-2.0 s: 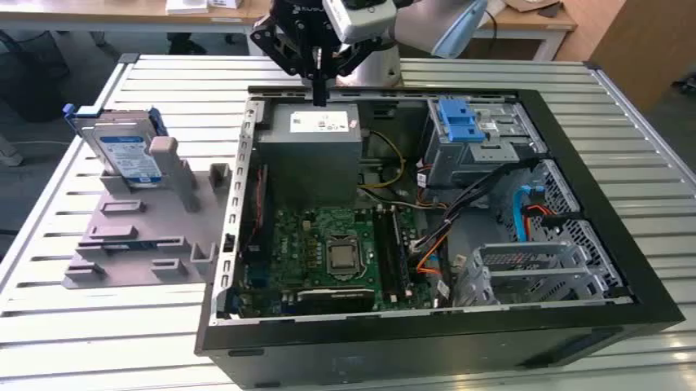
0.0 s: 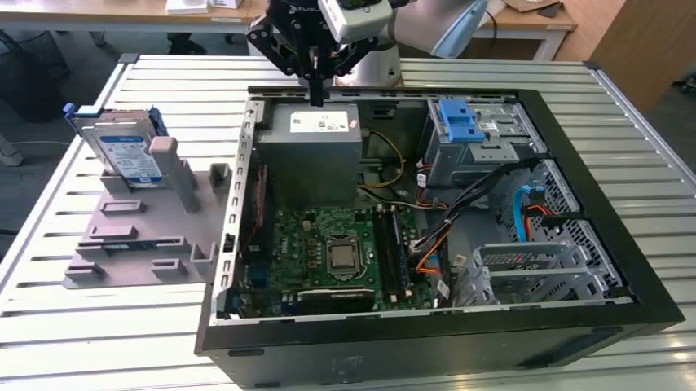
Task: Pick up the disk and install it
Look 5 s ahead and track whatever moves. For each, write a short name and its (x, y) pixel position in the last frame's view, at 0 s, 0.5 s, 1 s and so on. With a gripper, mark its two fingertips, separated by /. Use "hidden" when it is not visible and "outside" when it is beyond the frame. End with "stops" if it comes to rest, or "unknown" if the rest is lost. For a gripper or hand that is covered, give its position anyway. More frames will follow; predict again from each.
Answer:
gripper: (318, 103)/(318, 103) (318, 103)/(317, 103) (304, 108)/(304, 108) (301, 108)/(300, 108) (299, 108)/(299, 108) (298, 108)/(298, 108) (297, 108)/(297, 108) (296, 108)/(296, 108) stops

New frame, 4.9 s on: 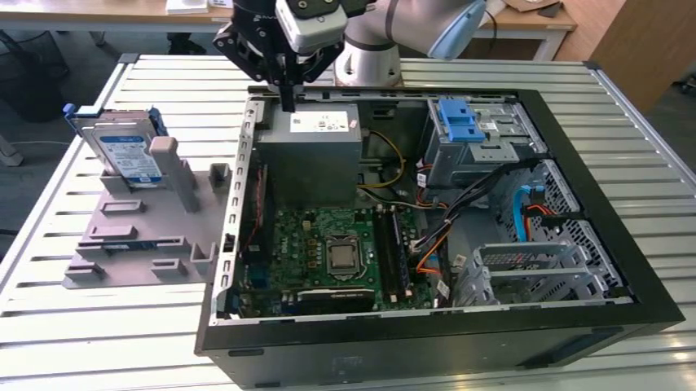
gripper: (291, 108)/(291, 108) (290, 108)/(290, 108) (289, 109)/(289, 109) (288, 109)/(288, 109) (288, 109)/(287, 109) (286, 109)/(285, 109) (280, 108)/(279, 108) (276, 108)/(275, 108) stops

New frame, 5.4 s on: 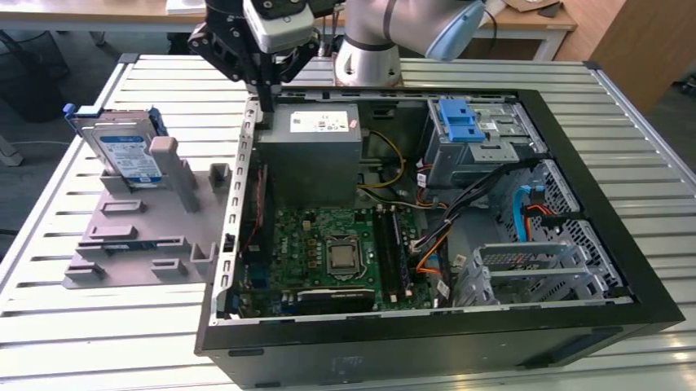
gripper: (271, 108)/(270, 108) (269, 108)/(269, 108) (268, 108)/(267, 108) (266, 107)/(265, 107) (263, 107)/(262, 107) (258, 106)/(257, 106) (251, 105)/(251, 105) (241, 105)/(241, 105) (233, 104)/(232, 104) (223, 103)/(223, 103) (211, 102)/(211, 102)

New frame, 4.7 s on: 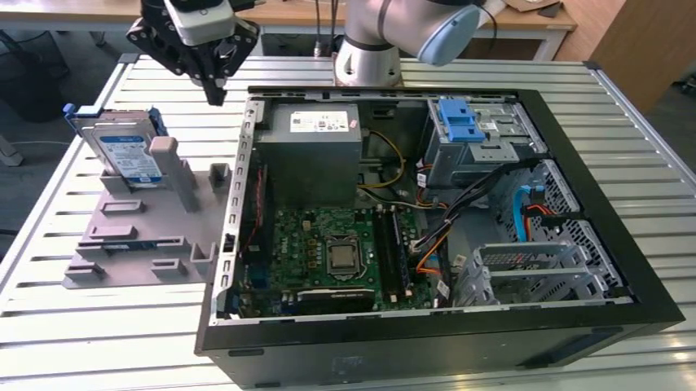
gripper: (218, 102)/(218, 102) (207, 101)/(206, 101) (195, 100)/(194, 100) (187, 100)/(186, 100) (185, 100)/(185, 100) (185, 100)/(184, 100) (174, 99)/(173, 99) (160, 98)/(159, 98) (144, 98)/(143, 98) (128, 98)/(127, 98) (118, 95)/(117, 95)

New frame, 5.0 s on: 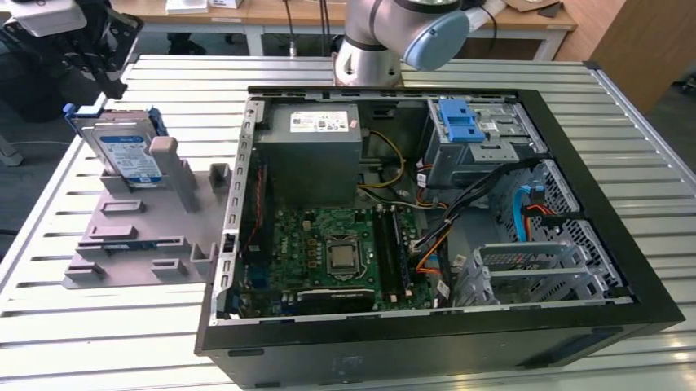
gripper: (118, 95)/(117, 95) (108, 93)/(108, 93) (95, 92)/(95, 92) (82, 91)/(81, 91) (77, 91)/(77, 91) stops

